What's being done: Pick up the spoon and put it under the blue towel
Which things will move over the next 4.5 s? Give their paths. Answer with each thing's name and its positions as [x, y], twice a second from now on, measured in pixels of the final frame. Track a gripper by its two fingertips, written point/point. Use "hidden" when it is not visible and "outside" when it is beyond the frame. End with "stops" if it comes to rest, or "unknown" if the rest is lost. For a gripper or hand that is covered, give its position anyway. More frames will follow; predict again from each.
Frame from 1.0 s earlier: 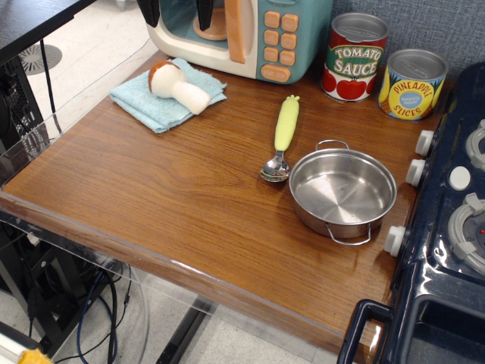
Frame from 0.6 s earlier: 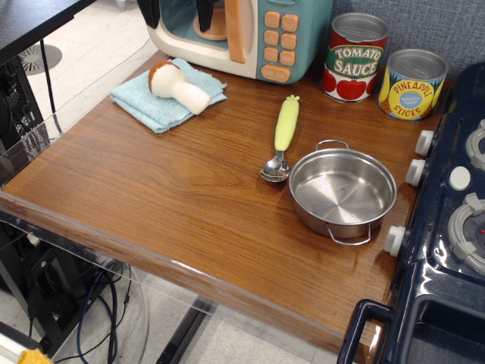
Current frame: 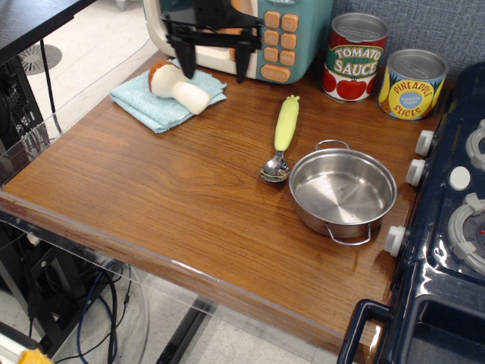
spoon with yellow-green handle: [282, 140] [282, 140] [282, 140] [278, 142] [272, 145] [194, 86] [136, 118] [122, 159] [125, 167] [122, 165]
black robot gripper: [189, 78]/[241, 83] [232, 96]/[284, 102] [254, 116]/[298, 126] [263, 125]/[296, 135] [265, 131]/[289, 139] [181, 76]/[207, 76] [110, 111]/[138, 105] [92, 153]/[120, 146] [93, 159]/[124, 153] [83, 159]/[129, 153]

